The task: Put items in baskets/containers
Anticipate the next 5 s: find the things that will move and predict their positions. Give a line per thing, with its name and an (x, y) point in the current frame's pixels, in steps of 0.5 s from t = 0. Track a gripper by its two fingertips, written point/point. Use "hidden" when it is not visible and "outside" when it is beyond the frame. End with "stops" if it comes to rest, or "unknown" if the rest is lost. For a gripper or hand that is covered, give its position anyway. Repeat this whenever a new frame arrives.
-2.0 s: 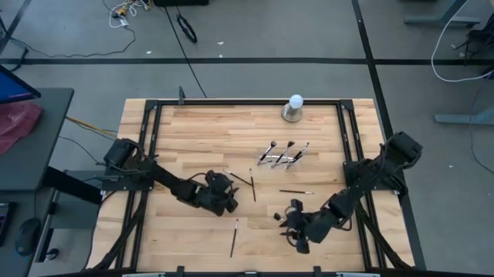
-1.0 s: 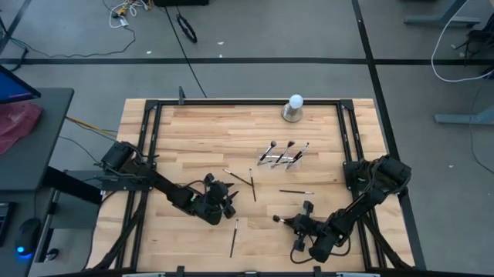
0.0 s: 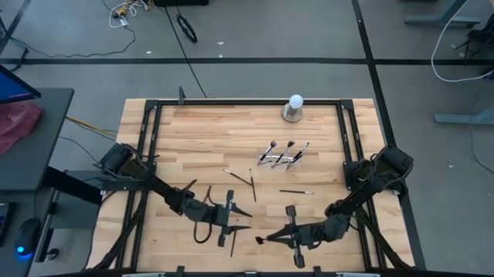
wide-headed makeup brush: (275, 239) (274, 242) (273, 241) (273, 240) (275, 221) (284, 176) (286, 156) stops
robot's left gripper: (253, 217)/(251, 228) (257, 239)/(252, 251) (261, 240)/(256, 251) (259, 246)/(258, 247) (262, 230)/(262, 230) (284, 178)/(284, 178) (290, 144)/(290, 144) (289, 148)/(289, 148) (286, 149)/(286, 151) (276, 141)/(278, 150) (239, 190)/(241, 199)
robot's right gripper: (268, 240)/(268, 240) (265, 243)/(265, 242) (265, 243)/(265, 242) (265, 243)/(265, 242) (277, 220)/(277, 215) (297, 220)/(298, 217) (301, 222)/(301, 221) (301, 222)/(301, 221) (301, 222)/(301, 221) (300, 221)/(300, 221) (292, 220)/(292, 217)

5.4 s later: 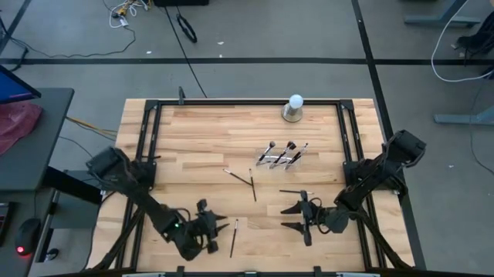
thin black makeup brush: (234, 239) (234, 239) (234, 239) (228, 232) (225, 230) (229, 227) (236, 221) (243, 216) (259, 222) (261, 223) (265, 221)
robot's left gripper: (228, 217)/(229, 223) (238, 230)/(241, 241) (232, 226)/(237, 235) (226, 226)/(230, 231) (224, 226)/(227, 229) (224, 222)/(226, 225) (223, 223)/(224, 224) (239, 211)/(239, 212) (263, 222)/(263, 223) stops
robot's right gripper: (281, 224)/(281, 214) (283, 231)/(282, 221) (284, 232)/(282, 223) (284, 232)/(283, 223) (284, 233)/(283, 224) (285, 235)/(283, 226) (287, 237)/(285, 228) (276, 225)/(276, 216) (264, 228)/(264, 218) (269, 228)/(269, 219) (270, 228)/(270, 227)

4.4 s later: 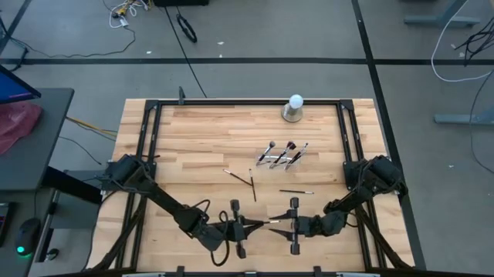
thin black makeup brush: (261, 222) (262, 225) (275, 209) (286, 173) (286, 158) (283, 158) stops
robot's left gripper: (263, 223)/(263, 224) (264, 222)/(264, 224) (262, 212)/(264, 222) (237, 206)/(242, 222) (233, 205)/(238, 219) (233, 205)/(239, 218) stops
robot's right gripper: (269, 229)/(269, 219) (269, 228)/(269, 226) (280, 216)/(280, 215) (303, 159)/(303, 159) (285, 158)/(285, 157) (282, 159)/(284, 156) (283, 149)/(287, 143) (284, 214)/(283, 212) (262, 211)/(264, 205) (253, 195)/(257, 186) (259, 190)/(261, 188)

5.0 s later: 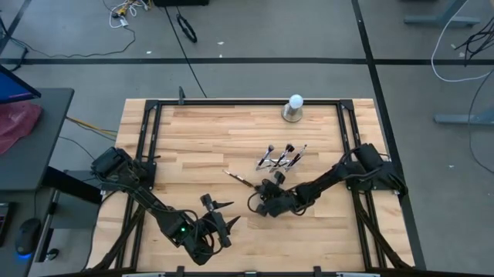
thin black makeup brush: (251, 185) (261, 192) (259, 224) (257, 243) (256, 247) (256, 218) (259, 179) (262, 160) stops
thin black makeup brush: (238, 178) (230, 191) (225, 200) (221, 209) (220, 215) (217, 221) (216, 226) (215, 230) stops
robot's left gripper: (234, 202)/(240, 215) (233, 203)/(239, 217) (235, 209)/(238, 224) (259, 235)/(257, 252) (257, 251)/(255, 259) (256, 238)/(256, 239) (265, 172)/(265, 173) (265, 158)/(265, 160) (266, 162)/(266, 164) (266, 136)/(269, 145) (231, 186)/(232, 195)
robot's right gripper: (259, 190)/(261, 188) (267, 196)/(267, 196) (268, 221)/(269, 221) (265, 245)/(265, 245) (264, 246)/(264, 246) (269, 231)/(269, 227) (290, 218)/(292, 209) (288, 220)/(290, 212) (287, 220)/(289, 213) stops

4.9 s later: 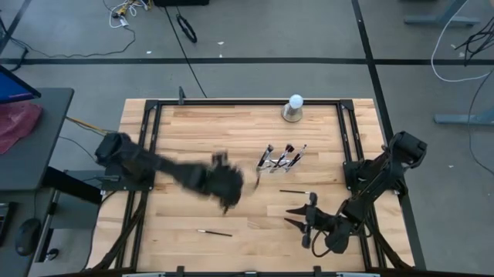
thin black makeup brush: (215, 232) (215, 232) (215, 231) (215, 231) (229, 227) (243, 224) (257, 221) (269, 223) (282, 226) (275, 222) (264, 216)
robot's left gripper: (237, 168)/(238, 177) (210, 227)/(212, 238) (201, 220)/(202, 232) (204, 226)/(204, 230) (219, 224)/(219, 225) (252, 220)/(252, 221) (257, 220)/(257, 222) (254, 213)/(253, 223) (264, 221)/(262, 235) (272, 228)/(272, 236) (273, 223)/(273, 224)
robot's right gripper: (285, 219)/(287, 212) (280, 220)/(281, 213) (272, 223)/(273, 216) (271, 222)/(271, 215) (269, 230)/(269, 221) (266, 223)/(265, 211) (264, 222)/(263, 221) (274, 220)/(274, 220) (277, 231)/(277, 230) (275, 231)/(275, 230) (271, 219)/(271, 213)

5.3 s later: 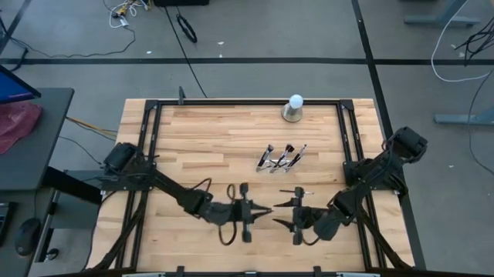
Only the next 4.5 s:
thin black makeup brush: (258, 212) (265, 211) (283, 179) (281, 158) stops
robot's left gripper: (271, 210)/(271, 211) (272, 208)/(272, 209) (266, 198)/(267, 208) (245, 194)/(249, 205) (245, 196)/(248, 207) (245, 198)/(248, 208) (245, 199)/(248, 209) (245, 199)/(248, 209) (247, 203)/(250, 213) (250, 204)/(252, 214)
robot's right gripper: (273, 219)/(274, 206) (267, 212)/(267, 206) (278, 182)/(278, 182) (285, 147)/(285, 147) (279, 150)/(283, 147) (283, 149)/(289, 144) (277, 154)/(286, 146) (282, 163)/(287, 152) (304, 203)/(305, 194) (307, 193)/(309, 185)

